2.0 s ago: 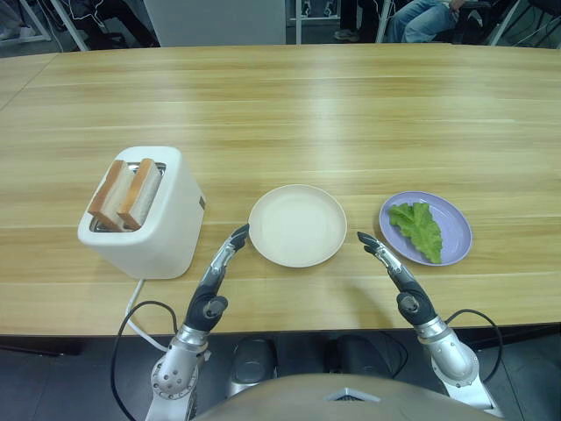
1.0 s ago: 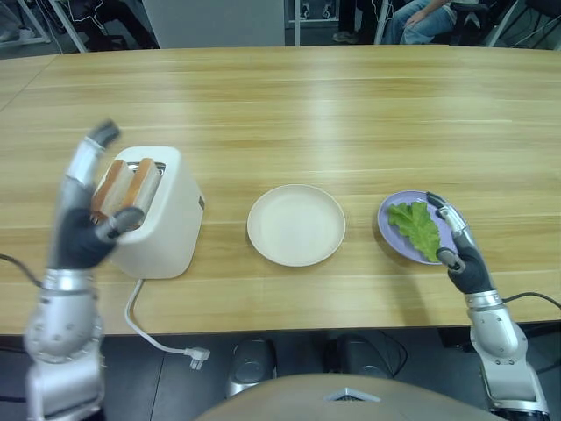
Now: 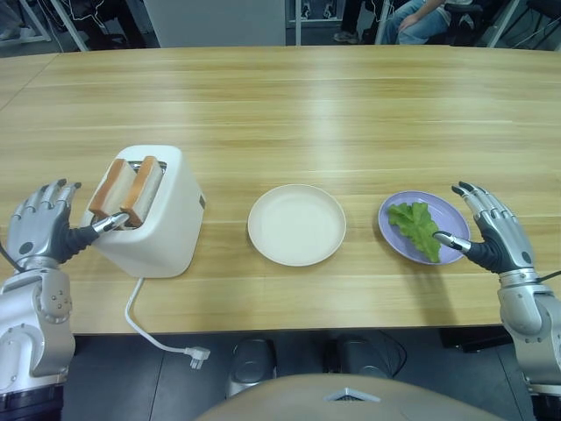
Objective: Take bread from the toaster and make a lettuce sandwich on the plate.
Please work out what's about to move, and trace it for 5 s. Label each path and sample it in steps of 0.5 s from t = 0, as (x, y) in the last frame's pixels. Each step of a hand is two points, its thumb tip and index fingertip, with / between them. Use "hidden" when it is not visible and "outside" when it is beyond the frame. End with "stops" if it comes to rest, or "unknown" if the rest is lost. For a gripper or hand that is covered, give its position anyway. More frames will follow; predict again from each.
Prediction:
bread slice: (114, 196) (119, 185) (125, 173) (135, 154) (167, 107) (255, 151) (306, 216) (309, 243) (309, 247) (307, 250) (305, 254)
bread slice: (143, 195) (151, 192) (159, 190) (164, 188) (154, 188) (148, 189) (146, 189) (146, 189) (146, 189) (143, 187) (141, 185)
green lettuce leaf: (417, 230) (420, 229) (424, 229) (427, 227) (431, 218) (424, 213) (414, 218) (411, 195) (357, 168) (333, 187) (319, 216)
beige plate: (297, 225) (300, 224) (303, 223) (304, 222) (301, 221) (300, 221) (302, 223) (306, 236) (305, 239) (303, 242) (303, 246)
purple plate: (425, 228) (428, 228) (431, 228) (435, 226) (443, 217) (440, 213) (433, 215) stops
left robot hand: (127, 216)/(80, 184) (123, 193)/(84, 169) (118, 169)/(89, 153) (117, 139)/(96, 128) (129, 78)/(111, 62) (233, 124)/(222, 110) (303, 193)/(296, 183) (313, 217)/(300, 203) (303, 180)/(275, 118) (257, 175)/(228, 116) (204, 182)/(178, 142)
right robot hand: (434, 235)/(452, 188) (425, 236)/(444, 192) (416, 238)/(436, 196) (412, 238)/(431, 201) (430, 237)/(439, 212) (431, 233)/(434, 214) (426, 238)/(424, 218) (430, 209)/(431, 194) (379, 186)/(378, 167) (352, 209)/(350, 180) (333, 244)/(331, 203)

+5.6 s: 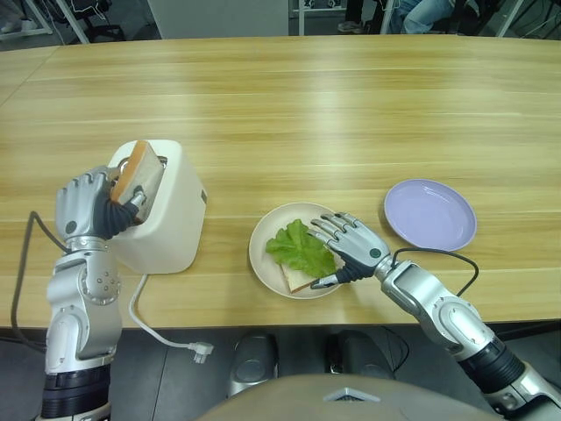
bread slice: (138, 182) (198, 112) (239, 117) (265, 172) (292, 228) (296, 240) (296, 243) (299, 241) (302, 239) (302, 240) (298, 234)
beige plate: (302, 251) (300, 250) (298, 249) (296, 247) (293, 246) (293, 247) (294, 250) (297, 248) (298, 246) (298, 247) (295, 241)
purple plate: (430, 215) (428, 214) (425, 213) (422, 213) (420, 213) (419, 216) (420, 219) (423, 219) (430, 216) (429, 218) (423, 215)
left robot hand: (140, 190)/(117, 173) (181, 120)/(155, 96) (216, 122)/(193, 98) (248, 172)/(231, 153) (280, 222)/(269, 207) (279, 217)/(261, 205) (270, 198)/(242, 188) (232, 170)/(194, 99) (246, 209)/(249, 203) (269, 298)/(273, 292) (275, 307)/(279, 298)
right robot hand: (311, 286)/(309, 232) (324, 303)/(322, 226) (324, 314)/(321, 233) (315, 320)/(310, 249) (306, 327)/(299, 265) (301, 319)/(293, 263) (298, 308)/(288, 257) (306, 281)/(299, 242) (343, 225)/(338, 220) (351, 312)/(347, 307) (329, 298)/(324, 291)

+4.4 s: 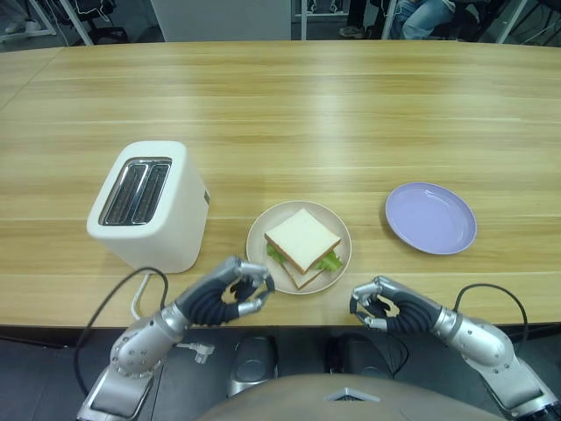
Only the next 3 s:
bread slice: (301, 258) (297, 258) (297, 226) (297, 200) (302, 194) (307, 188) (310, 185)
bread slice: (302, 240) (298, 240) (298, 210) (299, 184) (304, 179) (308, 174) (311, 171)
green lettuce leaf: (303, 253) (299, 253) (298, 221) (299, 195) (304, 190) (308, 185) (311, 182)
beige plate: (299, 247) (295, 247) (295, 218) (295, 193) (300, 188) (305, 183) (308, 180)
purple plate: (430, 218) (424, 216) (419, 210) (416, 206) (421, 206) (426, 205) (430, 205)
left robot hand: (268, 293)/(272, 288) (273, 317)/(278, 307) (279, 270)/(283, 263) (280, 239)/(285, 228) (258, 270)/(275, 230) (236, 301)/(265, 232) (223, 319)/(259, 233)
right robot hand: (356, 313)/(352, 309) (332, 306)/(327, 299) (315, 267)/(310, 261) (311, 240)/(304, 229) (361, 265)/(336, 228) (411, 289)/(368, 226) (441, 304)/(387, 225)

